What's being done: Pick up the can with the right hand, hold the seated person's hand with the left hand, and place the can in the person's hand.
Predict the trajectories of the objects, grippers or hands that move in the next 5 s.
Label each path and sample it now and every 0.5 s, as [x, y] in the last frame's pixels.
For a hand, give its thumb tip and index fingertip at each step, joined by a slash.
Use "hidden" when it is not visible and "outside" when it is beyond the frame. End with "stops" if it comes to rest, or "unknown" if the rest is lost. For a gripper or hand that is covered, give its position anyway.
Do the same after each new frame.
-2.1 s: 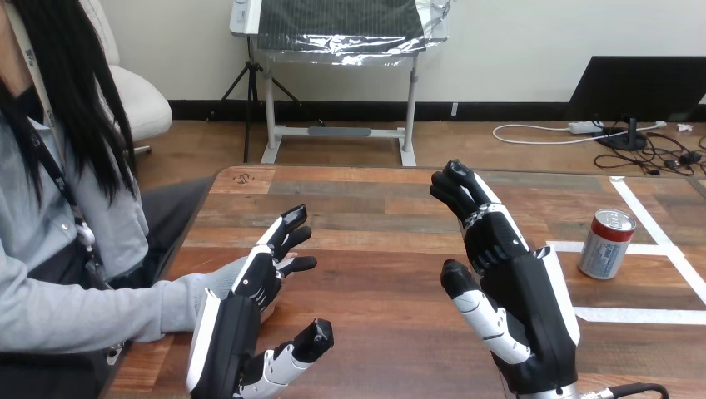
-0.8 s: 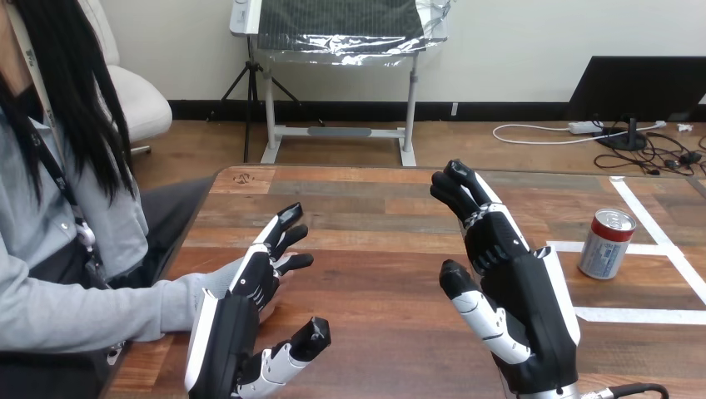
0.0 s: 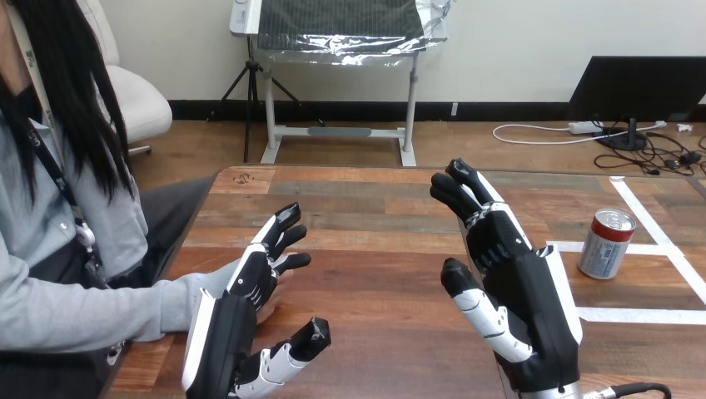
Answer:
right robot hand: [449, 265]/[455, 162] [447, 255]/[461, 154] [466, 232]/[497, 131] [490, 206]/[539, 105] [527, 177]/[606, 63] [558, 161]/[655, 43] [581, 164]/[676, 60] [603, 168]/[697, 76] [613, 171]/[704, 92] [611, 180]/[702, 111] [604, 193]/[696, 131]

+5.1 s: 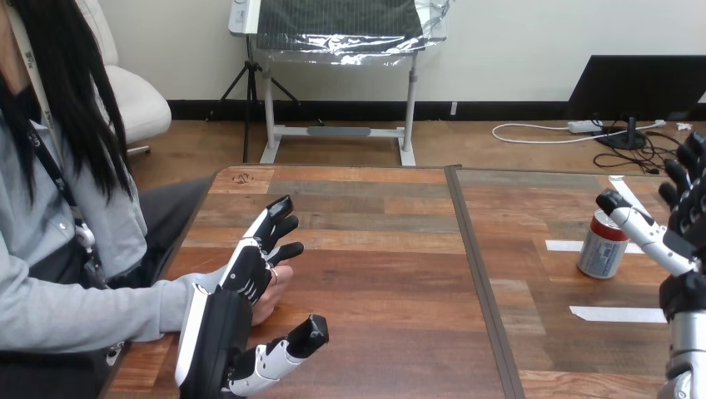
right robot hand: [602, 196]/[695, 136] [601, 205]/[687, 156] [597, 214]/[675, 173] [591, 224]/[662, 188] [586, 235]/[652, 205] [580, 242]/[644, 213] [582, 246]/[643, 222] [586, 247]/[648, 225] [580, 246]/[641, 224] [579, 244]/[641, 220] [578, 241]/[642, 217]

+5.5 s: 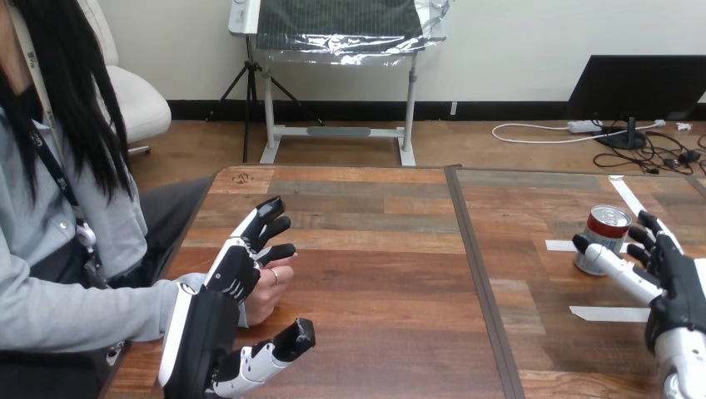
left robot hand: [307, 324]/[279, 199] [304, 324]/[277, 199] [301, 323]/[274, 199] [299, 323]/[272, 198] [300, 323]/[272, 198] [299, 323]/[272, 198] [297, 324]/[269, 198] [294, 326]/[268, 199] [291, 328]/[268, 201] [288, 331]/[266, 204] [285, 333]/[264, 206]
right robot hand: [577, 239]/[642, 214] [578, 233]/[648, 204] [579, 227]/[653, 195] [580, 224]/[656, 191] [579, 224]/[656, 195] [575, 224]/[652, 195] [571, 221]/[647, 191] [570, 224]/[646, 195] [567, 229]/[640, 203] [565, 227]/[637, 205] [563, 228]/[633, 209]

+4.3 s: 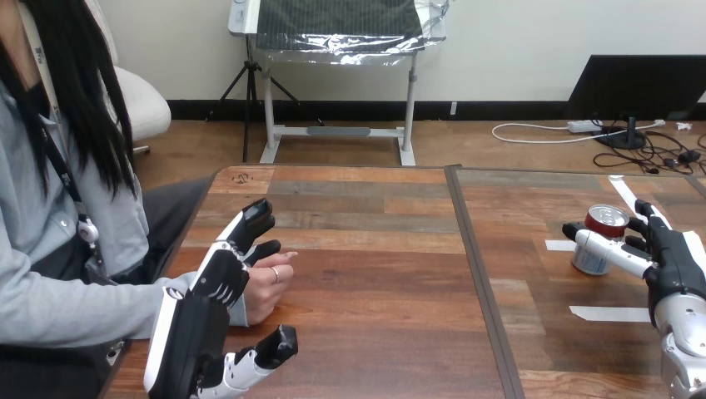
silver and red can: [600, 240] [595, 239] [585, 238] [583, 238] stops
right robot hand: [566, 228]/[639, 203] [564, 226]/[634, 207] [560, 230]/[629, 210] [555, 232]/[623, 208] [553, 231]/[619, 206] [553, 233]/[617, 207] [553, 233]/[618, 207] [555, 228]/[620, 206] [556, 225]/[624, 204] [557, 216]/[628, 191] [561, 203]/[636, 171]

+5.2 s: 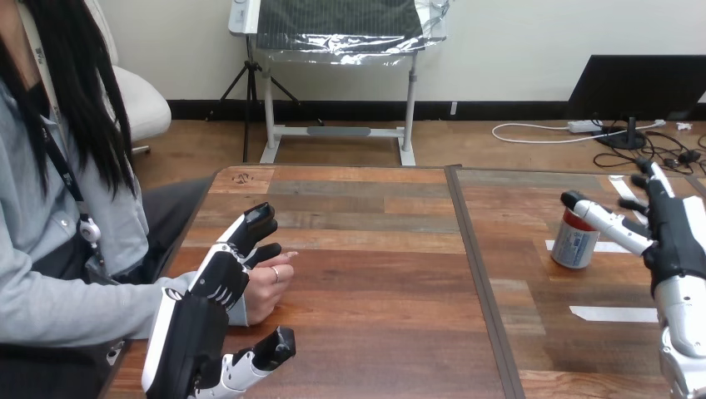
left robot hand: [288, 331]/[268, 205] [288, 330]/[268, 205] [292, 328]/[274, 205] [297, 327]/[281, 204] stops
right robot hand: [564, 197]/[640, 162] [577, 185]/[661, 144] [600, 157]/[674, 118] [596, 132]/[663, 91] [563, 132]/[627, 77] [545, 141]/[605, 75] [538, 144]/[595, 78] [533, 150]/[588, 87] [530, 167]/[584, 108] [529, 188]/[580, 132] [527, 208]/[576, 155]

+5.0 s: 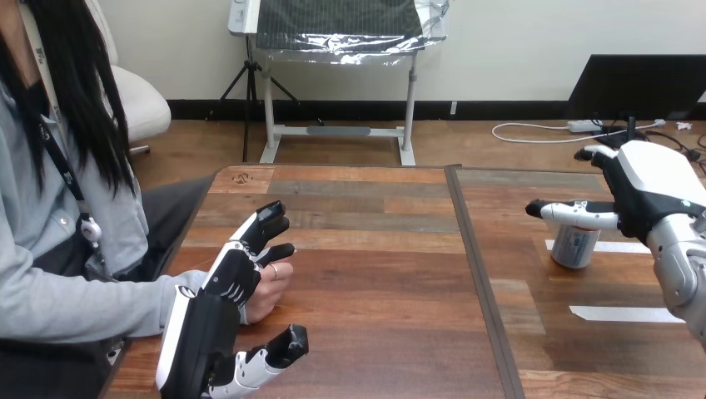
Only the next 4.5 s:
right robot hand: [527, 208]/[576, 155] [529, 221]/[577, 167] [530, 231]/[577, 176] [531, 239]/[576, 185] [528, 246]/[571, 192] [520, 249]/[562, 199] [520, 250]/[560, 200] [520, 251]/[558, 202] [518, 253]/[556, 201] [516, 254]/[552, 201]

